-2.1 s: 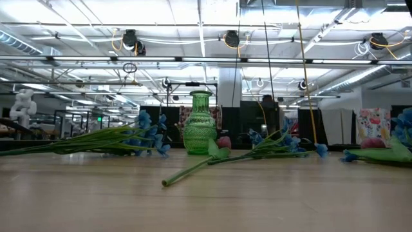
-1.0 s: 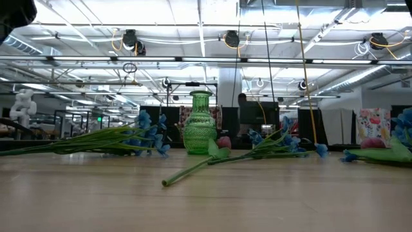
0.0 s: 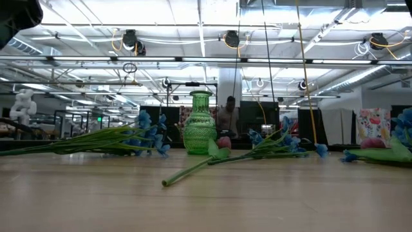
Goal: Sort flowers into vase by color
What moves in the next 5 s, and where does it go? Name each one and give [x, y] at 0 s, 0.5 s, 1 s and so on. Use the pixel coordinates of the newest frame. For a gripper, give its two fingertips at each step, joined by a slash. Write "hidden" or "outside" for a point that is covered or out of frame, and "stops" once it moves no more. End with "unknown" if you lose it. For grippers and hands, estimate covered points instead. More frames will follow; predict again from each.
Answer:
pink tulip with green stem: [207, 159] [207, 159] [207, 159] [207, 159] [207, 159] [207, 159] [207, 159] [203, 153] [199, 147] [193, 137] [184, 120]
green glass vase: [200, 126] [200, 126] [200, 126] [200, 126] [200, 126] [200, 126] [200, 126] [198, 126] [196, 126] [189, 126] [174, 125]
robot's right gripper: outside outside [200, 49]/[203, 51] [202, 94]/[207, 95] [213, 111]/[219, 112] [207, 147]/[213, 147] [215, 148]/[222, 149] [198, 148]/[222, 150] [204, 162]/[219, 163] [212, 162]/[212, 162] [212, 152]/[212, 152]

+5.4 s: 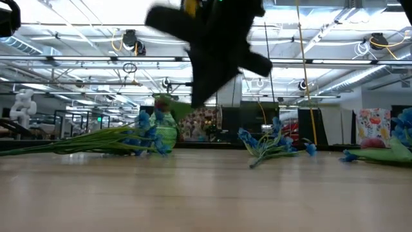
robot's right gripper: [196, 103]/[196, 103] outside outside outside outside outside outside outside outside [161, 43]/[167, 48] [183, 82]/[187, 84]

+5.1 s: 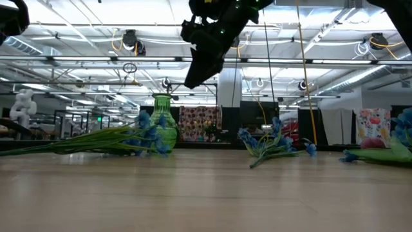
robot's right gripper: [185, 83]/[189, 85] [175, 75]/[182, 79] [175, 73]/[180, 78] [172, 70]/[177, 75] [166, 64]/[172, 70] stops

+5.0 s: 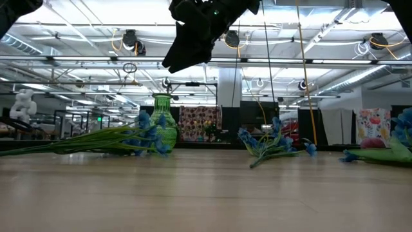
robot's right gripper: [165, 63]/[171, 68] [165, 63]/[170, 68] [165, 63]/[171, 69] [165, 62]/[170, 68] [163, 60]/[168, 66] [167, 29]/[173, 37] [203, 22]/[210, 29] [260, 18]/[263, 28] [255, 30]/[262, 36] [262, 35]/[273, 41] [279, 44]/[292, 48]

